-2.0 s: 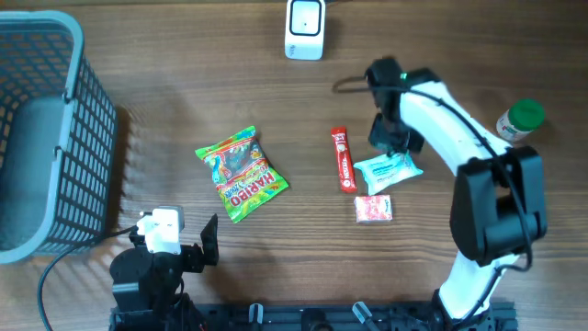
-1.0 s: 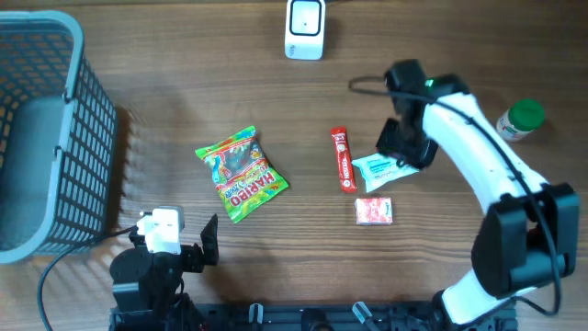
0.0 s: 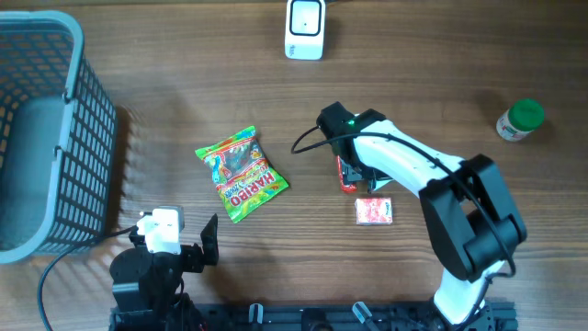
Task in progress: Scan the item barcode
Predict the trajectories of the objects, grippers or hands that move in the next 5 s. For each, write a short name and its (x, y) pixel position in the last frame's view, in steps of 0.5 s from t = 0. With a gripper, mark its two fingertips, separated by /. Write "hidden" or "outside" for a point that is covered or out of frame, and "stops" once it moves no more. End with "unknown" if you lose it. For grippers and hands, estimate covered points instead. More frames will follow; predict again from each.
teal wipes packet: (377, 171) (374, 170) (359, 171) (338, 173) (303, 160) (279, 143) (275, 134) (267, 131) (256, 138) (265, 107) (284, 56)
small pink and white pack: (374, 211) (374, 211) (369, 219) (362, 233) (359, 237) stops
robot's right gripper: (365, 174)/(406, 168) (367, 178)/(408, 169) (381, 162)/(384, 161) (335, 176)/(337, 176) (285, 143)/(286, 144) (274, 120)/(274, 121) (272, 117)/(273, 118) (265, 109)/(265, 109) (244, 131)/(244, 131) (261, 102)/(262, 102) (278, 50)/(279, 49)

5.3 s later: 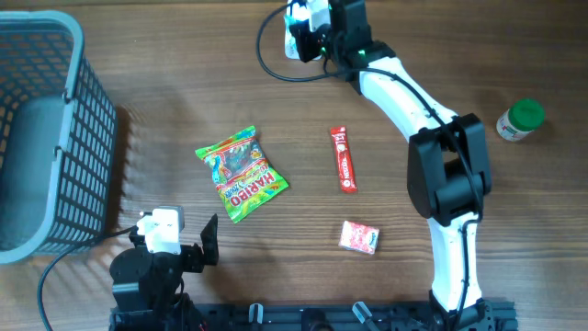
teal wipes packet: (297, 22) (289, 11) hidden hidden hidden hidden hidden (517, 99) stops
green Haribo candy bag: (242, 174) (242, 174) (242, 174) (242, 174) (242, 174) (238, 176) (233, 179) (227, 182) (220, 192) (258, 164) (275, 153)
white jar with green lid: (520, 120) (520, 120) (520, 120) (524, 124) (537, 136) (543, 142) stops
robot's right gripper: (291, 25)/(292, 25) (291, 32)/(292, 31) (374, 48)/(376, 48) (493, 72)/(495, 72) (457, 39)/(501, 54) (290, 123)/(322, 114) (246, 179)/(274, 169) (239, 173)/(267, 166) (239, 204)/(239, 204) (271, 167)/(271, 167) (279, 145)/(314, 151)

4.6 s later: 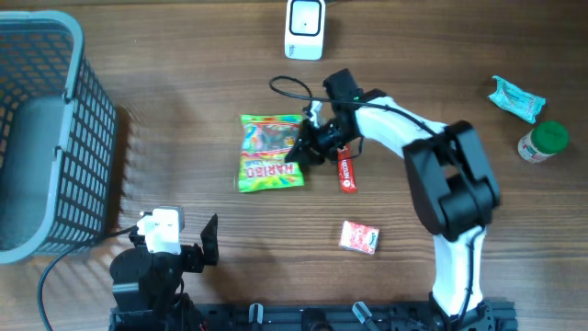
green Haribo candy bag: (272, 153) (276, 154) (267, 156) (274, 158) (295, 160) (307, 161) (282, 158) (257, 155) (235, 150) (225, 136) (214, 126)
robot's right gripper: (288, 161)/(290, 162) (278, 138)/(314, 142) (258, 145)/(279, 146) (301, 147)/(301, 148) (293, 128)/(336, 125) (288, 163)/(326, 151) (311, 173)/(312, 172) (264, 183)/(265, 184) (225, 153)/(226, 154) (216, 137)/(216, 138) (205, 141)/(205, 140)

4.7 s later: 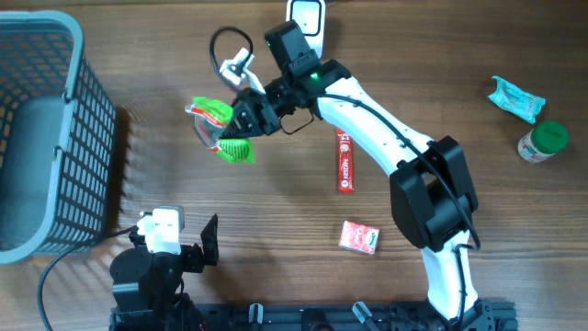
green Haribo candy bag: (220, 130) (208, 123) (212, 117) (235, 123) (252, 84) (262, 46) (271, 15) (286, 5) (285, 8) (288, 10) (325, 16)
robot's right gripper: (214, 139)/(213, 138) (202, 137)/(201, 135) (218, 125)/(217, 123) (232, 131)/(232, 131) (253, 77)/(254, 78) (274, 22)/(275, 23) (279, 4)/(279, 6) outside (290, 1)/(289, 3) (300, 8)/(299, 10) (333, 8)/(333, 10)

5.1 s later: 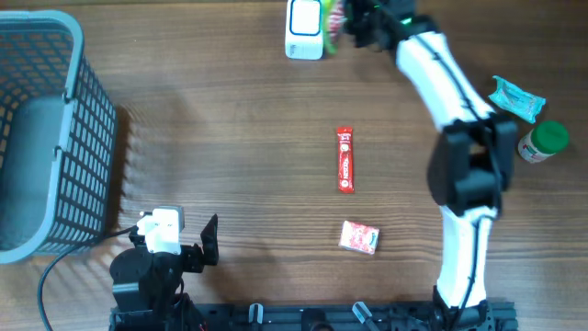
green Haribo candy bag: (334, 18) (484, 52) (521, 97) (524, 111) stops
red Nescafe stick sachet: (345, 160) (345, 160) (345, 160) (345, 160) (345, 160) (345, 160) (346, 159) (339, 162) (303, 179) (264, 158) (246, 149)
robot's right gripper: (349, 9)/(349, 10) (506, 44)/(506, 46) (538, 82)/(545, 94) (505, 41)/(531, 73) (328, 120)/(371, 125) (334, 147)/(368, 148) (338, 160)/(366, 158) (345, 156)/(345, 156) (305, 194)/(305, 194) (257, 150)/(257, 150) (243, 148)/(243, 147)

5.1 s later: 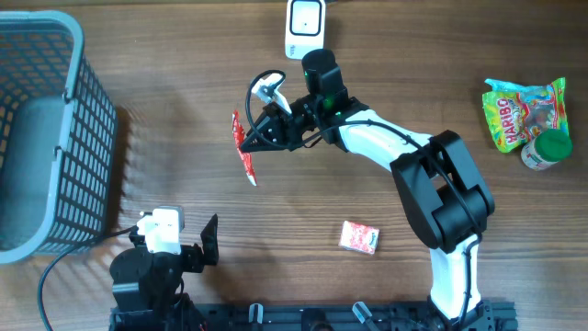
red Nescafe stick sachet: (243, 148) (243, 148) (238, 148) (232, 149) (231, 143) (250, 103) (269, 34) (277, 19) (277, 33) (298, 34) (354, 58)
robot's right gripper: (242, 149)/(242, 148) (242, 148)/(242, 148) (240, 149)/(240, 148) (226, 157)/(225, 157) (217, 146)/(217, 145) (251, 104)/(251, 104) (272, 36)/(272, 37) (282, 32)/(282, 32) (277, 32)/(277, 32) (290, 30)/(290, 30) (356, 57)/(356, 58)

